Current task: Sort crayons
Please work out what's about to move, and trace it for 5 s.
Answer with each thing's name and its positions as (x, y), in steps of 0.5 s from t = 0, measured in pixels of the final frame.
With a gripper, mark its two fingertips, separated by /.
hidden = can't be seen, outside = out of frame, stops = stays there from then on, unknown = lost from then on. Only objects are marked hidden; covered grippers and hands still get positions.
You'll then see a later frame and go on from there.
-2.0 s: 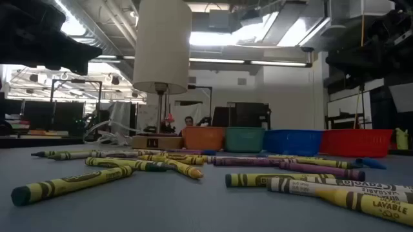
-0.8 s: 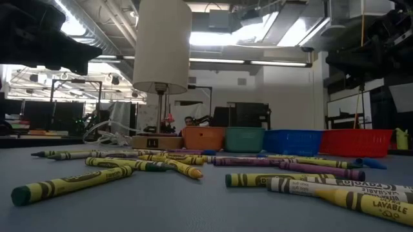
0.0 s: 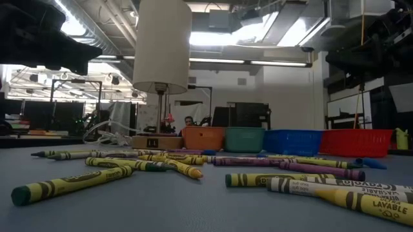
robot's right gripper: (327, 61)/(327, 61) (331, 38)/(327, 44) outside/(329, 9) (303, 35)/(294, 50) (278, 87)/(275, 97) (276, 117)/(276, 123) (283, 137)/(283, 139) (283, 153)/(284, 152) (284, 162)/(284, 159) stops

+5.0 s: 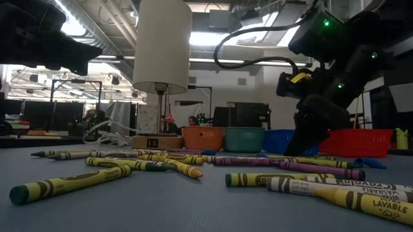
green crayon: (302, 157) (301, 140) (308, 111) (331, 102) (337, 108) hidden hidden hidden hidden hidden hidden
robot's left gripper: (100, 51)/(100, 51) (100, 51)/(100, 51) (100, 51)/(100, 51) (100, 51)/(100, 51) (100, 51)/(100, 51) (100, 51)/(100, 51) (104, 45)/(104, 45) (120, 24)/(118, 21) (160, 24)/(159, 15) (182, 84)/(185, 81) (178, 129)/(180, 129)
robot's right gripper: (284, 161)/(284, 161) (283, 145)/(283, 145) (290, 93)/(291, 93) (315, 97)/(316, 97) (322, 109)/(323, 109) (320, 110)/(325, 109) stops

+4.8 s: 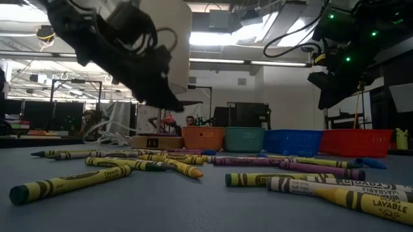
purple crayon: (183, 151) (183, 151) (183, 151) (183, 151) (183, 151) (183, 151) (181, 151) (183, 146) (197, 121) (208, 102) (209, 106)
robot's left gripper: (181, 113)/(184, 112) (176, 140)/(178, 140) (175, 143)/(177, 143) (173, 145)/(175, 145) (171, 158)/(173, 158) (170, 158)/(172, 159) (174, 156)/(175, 156) (185, 145)/(185, 145) (216, 109)/(216, 108) (209, 104)/(210, 104) (208, 106)/(209, 106)

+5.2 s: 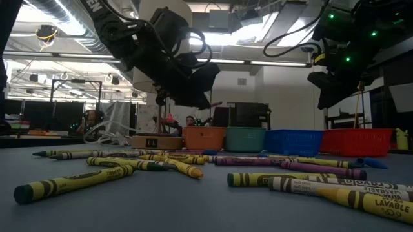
green crayon: (326, 163) (326, 163) (326, 163) (326, 163) (326, 163) (325, 162) (321, 159) (317, 155) (315, 151) (315, 150) (321, 160)
robot's left gripper: (208, 107)/(209, 107) (205, 108)/(207, 108) (203, 109)/(209, 108) (223, 105)/(227, 102) (232, 98)/(235, 94) stops
robot's right gripper: (319, 110)/(325, 109) (319, 110)/(325, 109) (318, 111)/(325, 111) (300, 105)/(304, 108) (296, 81)/(296, 88) (290, 101)/(289, 106) (280, 145)/(280, 146) (275, 161)/(274, 160) stops

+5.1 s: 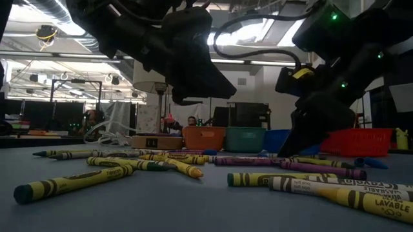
green crayon: (297, 156) (298, 111) (318, 86) (342, 101) (347, 107) (347, 107) hidden hidden hidden hidden hidden
gray crayon: (77, 155) (77, 155) (77, 155) (77, 155) (77, 155) (77, 155) (77, 155) (77, 155) (77, 155) (74, 155) (68, 154)
robot's left gripper: (233, 96)/(235, 92) (215, 86)/(217, 82) (189, 78)/(190, 73) (178, 89)/(178, 85) (108, 127)/(110, 126) (77, 129)/(78, 129) (69, 144)/(70, 144) (89, 137)/(91, 135) (79, 157)/(81, 156) (79, 156)/(81, 156) (73, 146)/(75, 146)
robot's right gripper: (278, 157)/(278, 156) (282, 108)/(282, 109) (309, 85)/(310, 85) (331, 102)/(333, 101) (335, 109)/(337, 109) (335, 111)/(338, 110) (331, 112)/(341, 110) stops

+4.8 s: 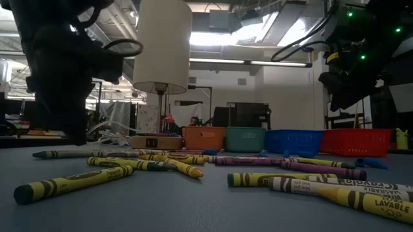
gray crayon: (68, 154) (68, 154) (67, 154) (75, 148) (118, 119) (200, 79) (249, 83) (253, 96) (248, 106) hidden hidden
robot's left gripper: (77, 146)/(79, 145) (71, 148)/(72, 148) (68, 160)/(70, 161) (71, 160)/(71, 160) (117, 122)/(118, 122) (214, 71)/(214, 71) (259, 80)/(260, 80) (251, 100)/(251, 100) (249, 103)/(251, 102) (247, 106)/(253, 100) (268, 99)/(273, 96)
robot's right gripper: (331, 112)/(341, 110) (331, 111)/(341, 110) (331, 112)/(341, 110) (331, 111)/(341, 110) (329, 111)/(339, 109) (319, 107)/(330, 107) (315, 105)/(326, 106) stops

